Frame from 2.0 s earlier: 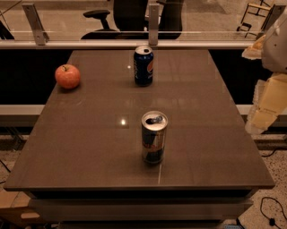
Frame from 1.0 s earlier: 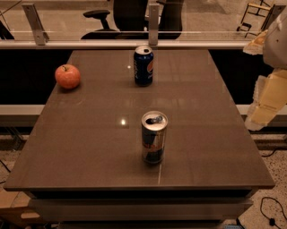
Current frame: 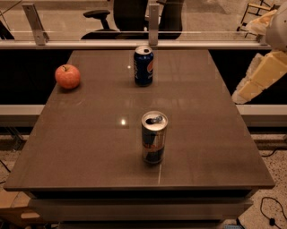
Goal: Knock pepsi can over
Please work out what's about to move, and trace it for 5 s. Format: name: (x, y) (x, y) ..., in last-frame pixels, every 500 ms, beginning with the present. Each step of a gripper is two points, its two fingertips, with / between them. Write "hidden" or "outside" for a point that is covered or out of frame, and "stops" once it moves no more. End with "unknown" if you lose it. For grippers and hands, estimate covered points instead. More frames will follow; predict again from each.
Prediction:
robot gripper: (236, 100)/(246, 28) (231, 87)/(245, 22) (226, 82)/(243, 24) (214, 79)/(235, 28) (204, 78)/(223, 32) (197, 77)/(216, 34) (196, 77)/(215, 35) (188, 79)/(208, 40) (181, 80)/(199, 45) (171, 80)/(187, 46) (161, 80)/(174, 46)

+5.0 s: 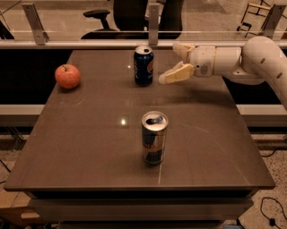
blue pepsi can: (143, 66) (143, 66) (143, 66) (143, 66) (143, 66) (143, 66) (139, 68) (143, 67) (151, 63) (159, 56) (165, 51)
robot gripper: (161, 80)/(174, 46) (154, 77)/(166, 45) (150, 75)/(160, 44) (147, 75)/(155, 44) (144, 76)/(152, 44) (136, 76)/(145, 47) (126, 73)/(134, 54) (128, 70)/(137, 54) (137, 65)/(145, 51) (146, 59)/(153, 44) (151, 55)/(158, 40)

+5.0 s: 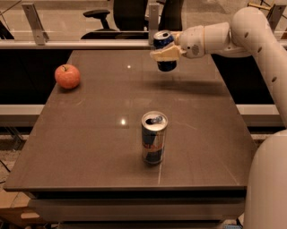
blue pepsi can: (165, 51) (170, 51) (173, 53) (173, 55) (171, 57) (169, 59) (167, 61) (167, 64) (167, 67) (166, 70) (165, 72)
robot gripper: (151, 55)/(158, 40) (157, 57)/(162, 42) (160, 60)/(165, 46) (160, 64)/(165, 49) (159, 67)/(163, 52) (158, 70)/(161, 55) (158, 72)/(161, 58) (159, 75)/(162, 61) (159, 79)/(162, 64) (159, 82)/(162, 67) (159, 84)/(161, 70)

